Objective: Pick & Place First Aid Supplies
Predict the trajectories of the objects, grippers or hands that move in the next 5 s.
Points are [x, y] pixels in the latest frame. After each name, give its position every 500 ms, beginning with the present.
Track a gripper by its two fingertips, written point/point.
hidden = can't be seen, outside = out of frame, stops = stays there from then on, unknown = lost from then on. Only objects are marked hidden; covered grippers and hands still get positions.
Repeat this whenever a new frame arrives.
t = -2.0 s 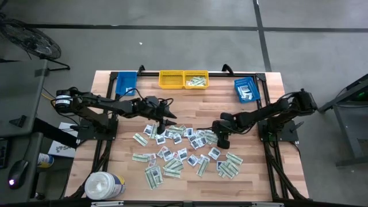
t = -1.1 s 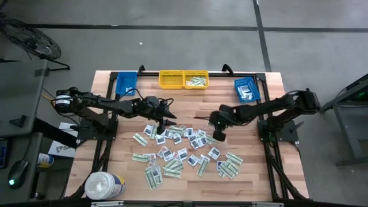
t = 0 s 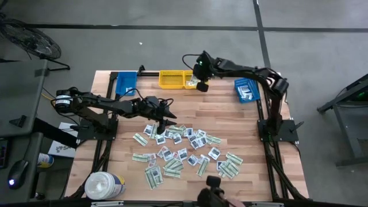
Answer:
green-white bandage packet: [234, 158] [234, 158] [234, 158] [234, 158] [234, 158] [234, 158] [234, 158] [234, 158] [234, 158] [233, 157] [226, 147]
robot's right gripper: [198, 77]/[198, 77] [203, 79]/[203, 79] [202, 81]/[203, 79] [212, 90]/[213, 86] [223, 107]/[225, 104] [232, 131]/[232, 127] [230, 149]/[228, 145] [230, 155]/[228, 151] [231, 156]/[229, 153] [230, 154]/[230, 154] [228, 143]/[228, 143]

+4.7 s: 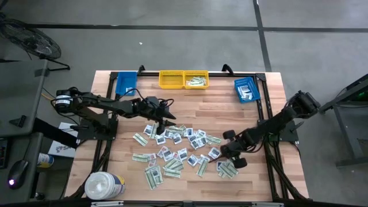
green-white bandage packet: [232, 157] [223, 140] [204, 102] [201, 93] [198, 84] [197, 81] stops
robot's right gripper: [229, 153]/[229, 152] [224, 134]/[224, 134] [201, 95]/[201, 95] [200, 72]/[201, 72] [199, 73]/[199, 73] [201, 75]/[202, 75] [199, 81]/[201, 80] [212, 88]/[215, 86] [221, 119]/[225, 116] [225, 138]/[228, 136] [223, 148]/[227, 146]

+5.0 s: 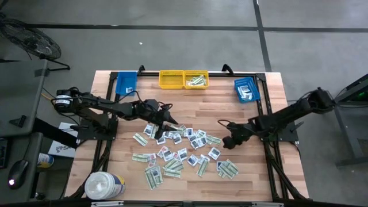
square alcohol wipe packet: [214, 154] [214, 154] [213, 154] [213, 154] [213, 153] [212, 151] [218, 143] hidden hidden hidden hidden
robot's right gripper: [223, 148]/[227, 146] [220, 153]/[224, 152] [216, 153]/[220, 153] [218, 152]/[219, 152] [218, 151]/[218, 151] [218, 149]/[218, 149] [220, 144]/[220, 144] [239, 115]/[239, 115] [251, 94]/[251, 94] [251, 90]/[251, 90] [254, 94]/[254, 94]

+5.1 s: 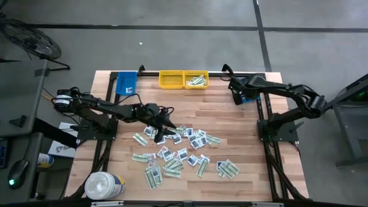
robot's right gripper: [252, 94]/[253, 94] [245, 95]/[251, 92] [236, 111]/[240, 109] [227, 132]/[229, 128] [222, 154]/[223, 149] [219, 162]/[219, 157] [217, 163]/[218, 158] [218, 164]/[218, 159] [218, 165]/[218, 160] [218, 168]/[218, 163] [218, 168]/[219, 164]

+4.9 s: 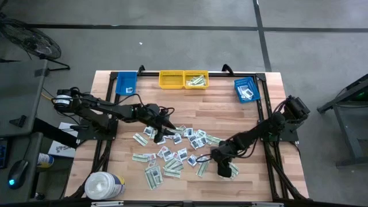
square alcohol wipe packet: hidden hidden hidden [216, 161] [206, 148] [195, 132] [192, 123] [192, 117] [189, 112] [185, 115] [184, 116]
robot's left gripper: [176, 129]/[175, 134] [176, 129]/[175, 134] [176, 129]/[175, 134] [176, 129]/[175, 134] [177, 129]/[176, 134] [180, 128]/[179, 133] [180, 126]/[179, 131] [179, 119]/[180, 125] [181, 112]/[182, 119] stops
robot's right gripper: [218, 169]/[218, 164] [218, 167]/[218, 167] [218, 167]/[218, 167] [214, 160]/[214, 160] [206, 147]/[206, 147] [199, 132]/[199, 132] [195, 122]/[195, 122] [195, 116]/[195, 116] [190, 111]/[190, 111] [187, 114]/[187, 114] [187, 115]/[187, 115]

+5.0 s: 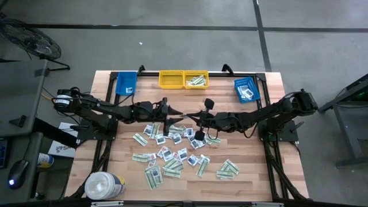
square alcohol wipe packet: [184, 116] hidden hidden hidden hidden hidden hidden hidden [128, 90] stops
robot's left gripper: [183, 114]/[184, 118] [183, 116]/[183, 116] [163, 95]/[163, 95] [143, 90]/[143, 90] [132, 89]/[132, 89] [128, 87]/[128, 87] [129, 85]/[130, 85] [128, 86]/[134, 87] [140, 91]/[145, 94] [152, 102]/[156, 107] [153, 104]/[157, 109]
robot's right gripper: [187, 115]/[187, 115] [187, 114]/[187, 114] [197, 108]/[201, 102] [198, 109]/[202, 102] [198, 109]/[202, 102] [198, 110]/[202, 103] [198, 111]/[201, 104] [202, 113]/[205, 107] [214, 128]/[216, 122] [220, 140]/[220, 134] [219, 146]/[218, 140]

